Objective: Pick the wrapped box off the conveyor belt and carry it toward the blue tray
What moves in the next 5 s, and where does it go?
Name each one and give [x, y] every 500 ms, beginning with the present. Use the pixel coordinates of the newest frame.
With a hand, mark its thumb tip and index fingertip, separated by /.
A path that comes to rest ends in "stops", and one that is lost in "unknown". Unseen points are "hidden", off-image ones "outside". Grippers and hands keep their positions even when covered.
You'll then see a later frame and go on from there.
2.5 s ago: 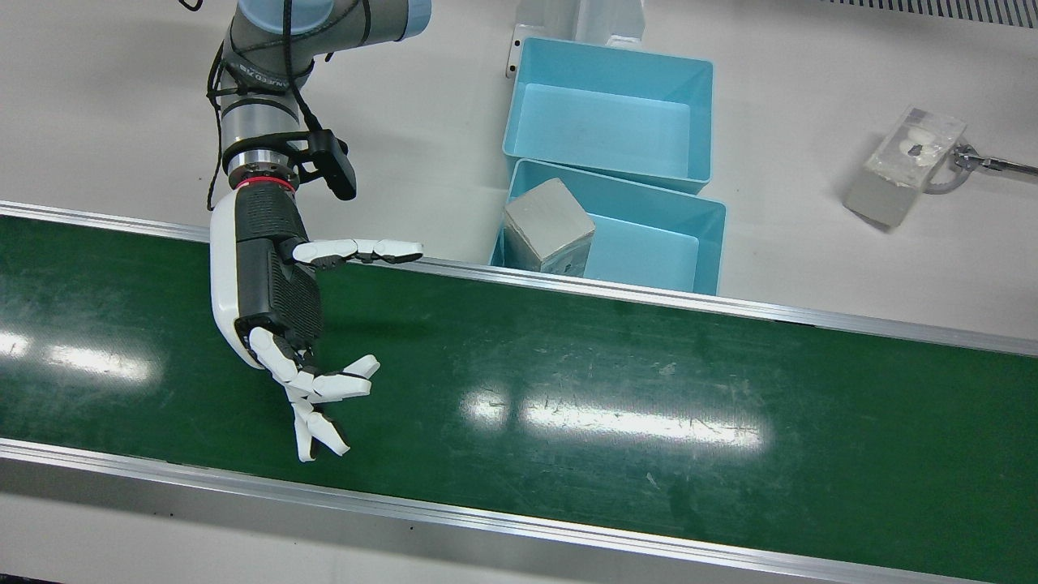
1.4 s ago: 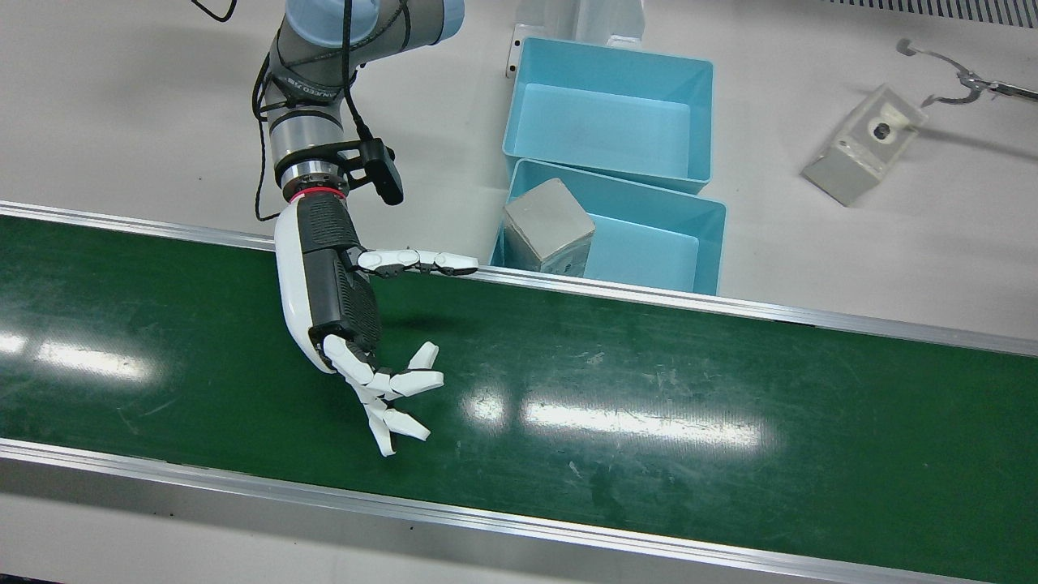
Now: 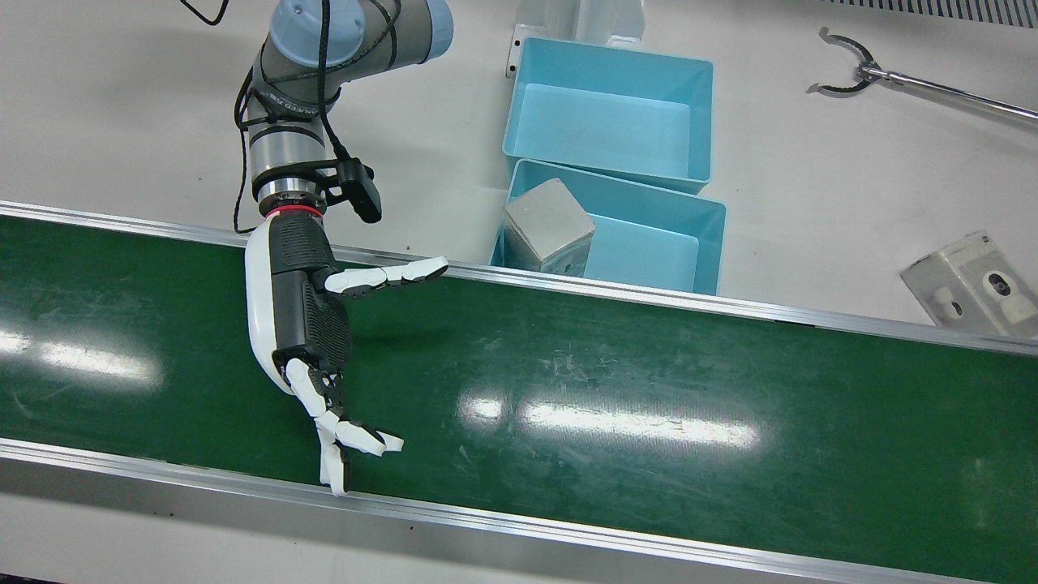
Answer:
plastic-wrapped white box: hidden hidden [1029, 478] [1023, 471] [1009, 465] [979, 457] [943, 452] [908, 446] [867, 440] [823, 434] [779, 428]
white and black robot hand: [446, 263]/[386, 448] [452, 262]/[392, 459] [455, 260]/[396, 465] [455, 258]/[398, 464] [454, 256]/[399, 464] [454, 256]/[400, 461] [452, 253]/[404, 453] [450, 251]/[407, 444] [448, 253]/[403, 446] [445, 259]/[394, 454] [442, 264]/[385, 462]

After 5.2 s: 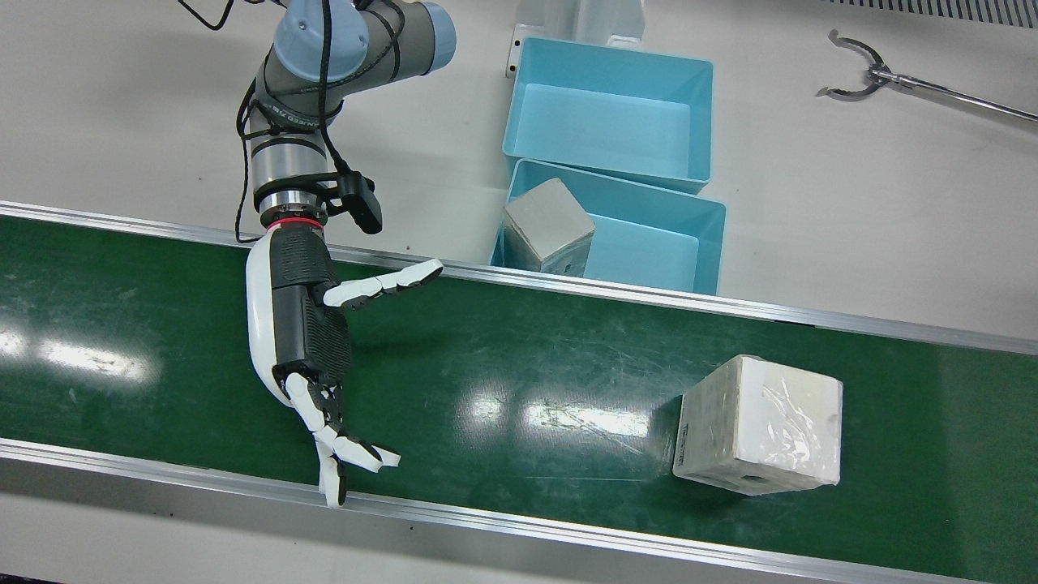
plastic-wrapped white box: [761, 425] [718, 419] [675, 413] [631, 406] [587, 400] [542, 393] [494, 387] [460, 378] [427, 368] [407, 346] [449, 286]
white and black robot hand: [441, 266]/[381, 466] [440, 266]/[381, 466] [439, 266]/[381, 466] [438, 266]/[381, 466] [439, 269]/[382, 466] [439, 271]/[383, 466] [437, 277]/[376, 468] [427, 287]/[385, 452] [417, 299]/[397, 433] [419, 293]/[413, 406] [476, 228]/[453, 352]

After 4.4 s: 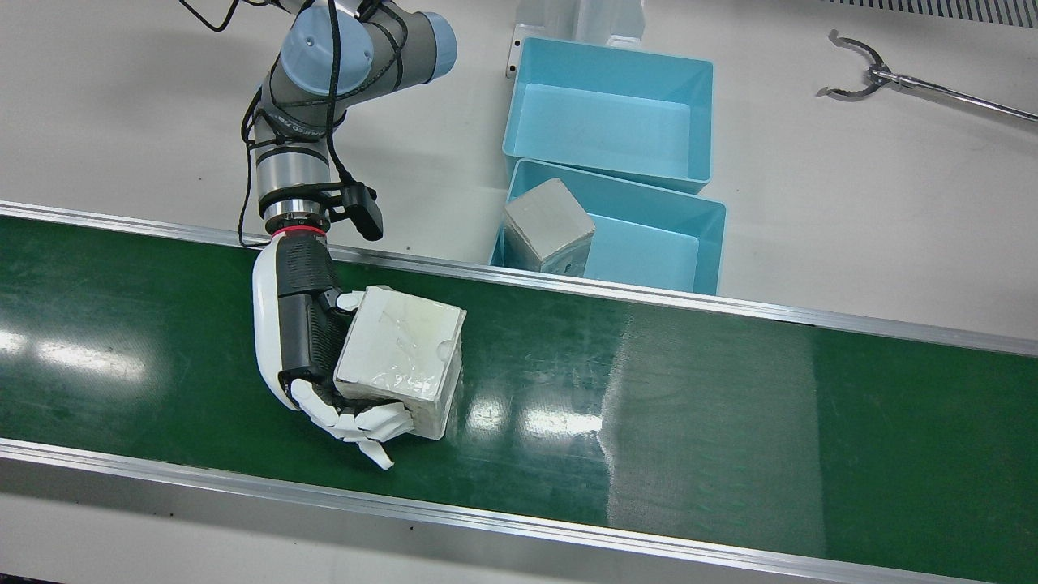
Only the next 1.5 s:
plastic-wrapped white box: [401, 360] [429, 295] [529, 255] [631, 215]
white and black robot hand: [409, 308]/[407, 419] [458, 237]/[434, 361] [549, 198]/[531, 319] [640, 160]/[629, 276]

